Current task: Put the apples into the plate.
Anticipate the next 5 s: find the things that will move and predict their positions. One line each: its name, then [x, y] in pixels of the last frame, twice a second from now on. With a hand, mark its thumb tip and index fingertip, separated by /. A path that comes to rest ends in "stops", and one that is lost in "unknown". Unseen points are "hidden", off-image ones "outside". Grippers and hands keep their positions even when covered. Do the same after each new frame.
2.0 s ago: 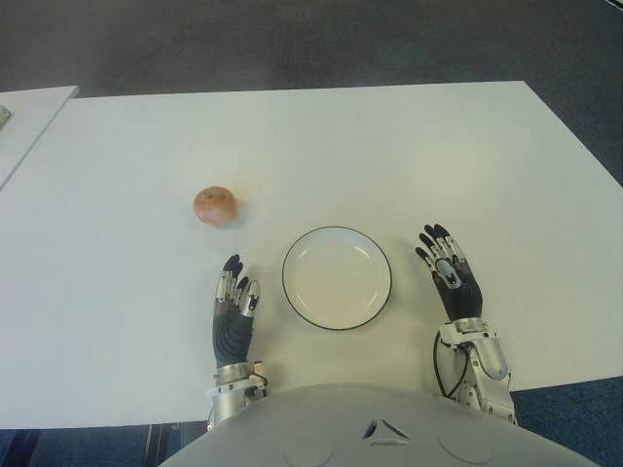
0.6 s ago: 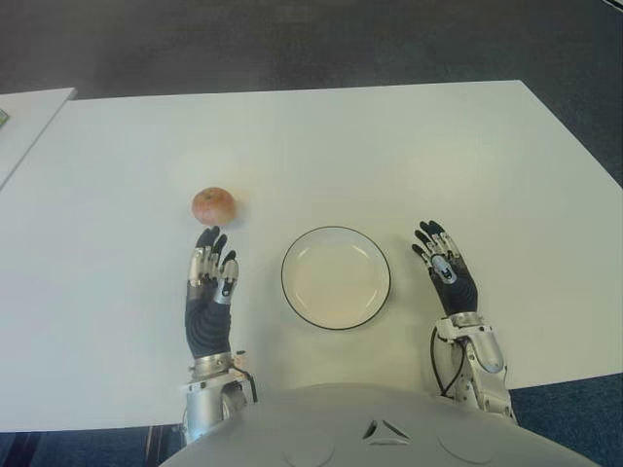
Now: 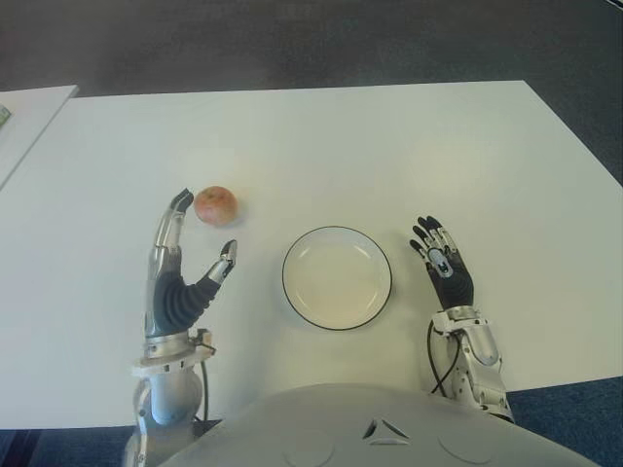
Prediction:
left robot hand: [234, 241]/[187, 189] [219, 220]/[189, 151] [207, 196]/[182, 128] [204, 191]/[184, 131] [208, 189]/[190, 135] [219, 188]/[199, 137] [228, 191]/[208, 143] [236, 196]/[216, 151] [240, 200]/[221, 158] [243, 206]/[225, 165] [245, 212]/[228, 173]
right robot hand: [432, 250]/[428, 217] [427, 243]/[423, 210] [426, 239]/[424, 205] [427, 237]/[425, 203] [425, 237]/[425, 203] [426, 236]/[427, 203] [428, 237]/[429, 202] [430, 238]/[431, 202] [432, 239]/[433, 201] [434, 239]/[435, 201] [440, 237]/[439, 200]

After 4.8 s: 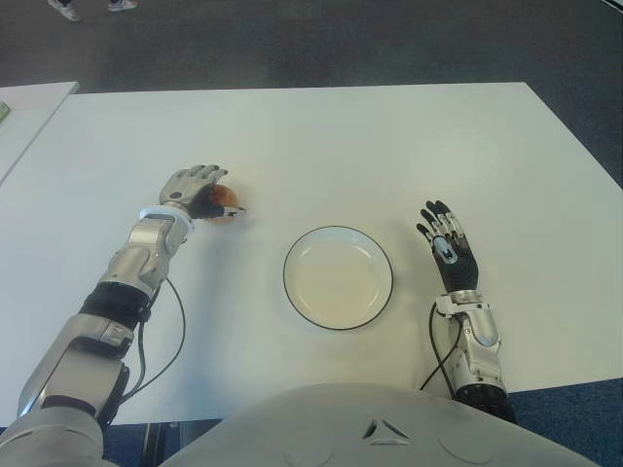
red apple: [216, 205] [216, 205] [216, 205] [216, 205] [210, 201] [206, 198] [205, 198] [206, 195] [214, 171] [223, 144] [266, 161]
left robot hand: [245, 210]/[228, 171] [246, 214]/[227, 174] [247, 218]/[227, 177] [247, 218]/[226, 177] [240, 213]/[217, 178] [237, 209]/[210, 179] [236, 208]/[209, 179] [238, 204]/[209, 175] [247, 185]/[219, 149] [258, 166]/[230, 119] [299, 187]/[277, 137]
right robot hand: [437, 238]/[437, 200] [445, 236]/[441, 200] [451, 233]/[445, 199] [451, 233]/[446, 200] [452, 236]/[447, 200] [455, 236]/[449, 199] [457, 234]/[451, 197] [458, 232]/[453, 194] [460, 230]/[456, 193] stops

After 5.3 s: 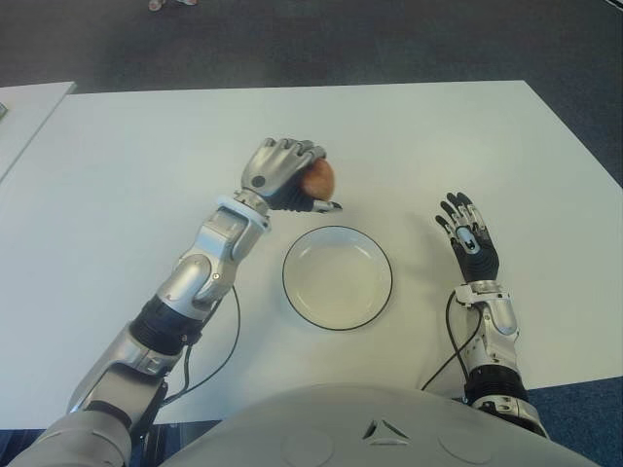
red apple: [311, 180] [335, 205] [345, 230] [346, 244] [344, 256] [343, 269] stops
left robot hand: [342, 207]/[325, 155] [363, 236]/[351, 180] [371, 263]/[363, 208] [370, 277]/[363, 223] [369, 290]/[362, 236] [367, 303]/[360, 249] [364, 304]/[355, 251] [368, 300]/[358, 246] [369, 301]/[360, 246] stops

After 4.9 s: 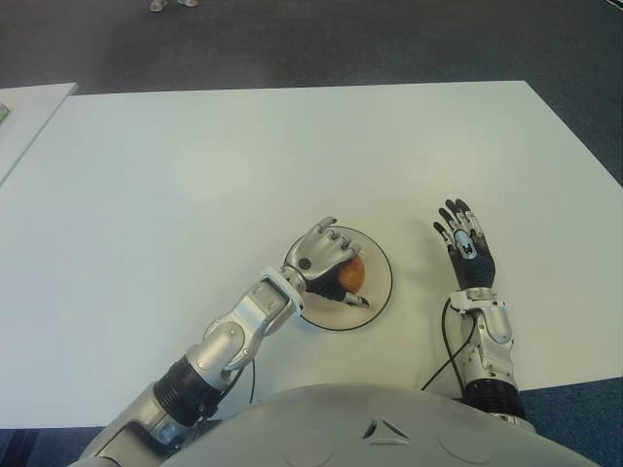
red apple: [342, 271] [343, 273] [344, 274] [343, 275] [338, 275] [336, 285] [333, 289] [332, 279] stops
left robot hand: [369, 306]/[360, 249] [370, 304]/[365, 245] [372, 303]/[369, 241] [369, 296]/[368, 231] [352, 265]/[341, 200] [319, 231]/[291, 178] [289, 218]/[258, 180] [263, 228]/[241, 198] [243, 247]/[237, 230] [259, 260]/[250, 238] [266, 277]/[250, 255]
right robot hand: [460, 232]/[458, 199] [460, 232]/[457, 200] [460, 232]/[456, 200] [459, 233]/[455, 201] [459, 234]/[455, 201] [459, 235]/[455, 203] [461, 238]/[455, 206] [461, 241]/[454, 208] [459, 242]/[453, 209] [458, 246]/[450, 213] [454, 268]/[438, 226]

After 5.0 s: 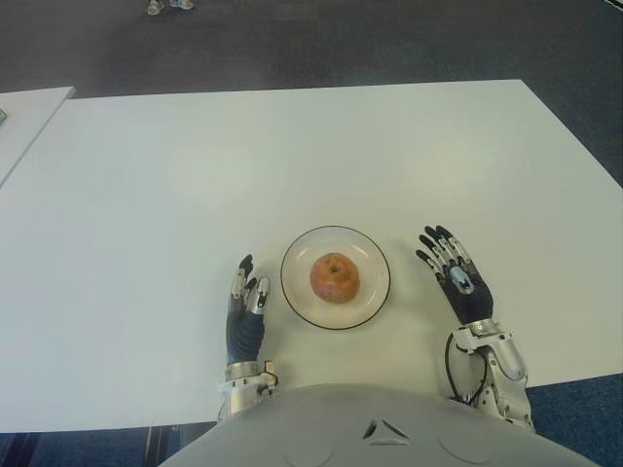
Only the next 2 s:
left robot hand: [266, 277]/[250, 255] [271, 282]/[255, 257] [270, 290]/[256, 259] [265, 292]/[249, 260] [260, 291]/[243, 258]
right robot hand: [454, 268]/[438, 226] [442, 274]/[427, 230] [428, 285]/[419, 231] [409, 303]/[407, 231] [395, 312]/[399, 231]

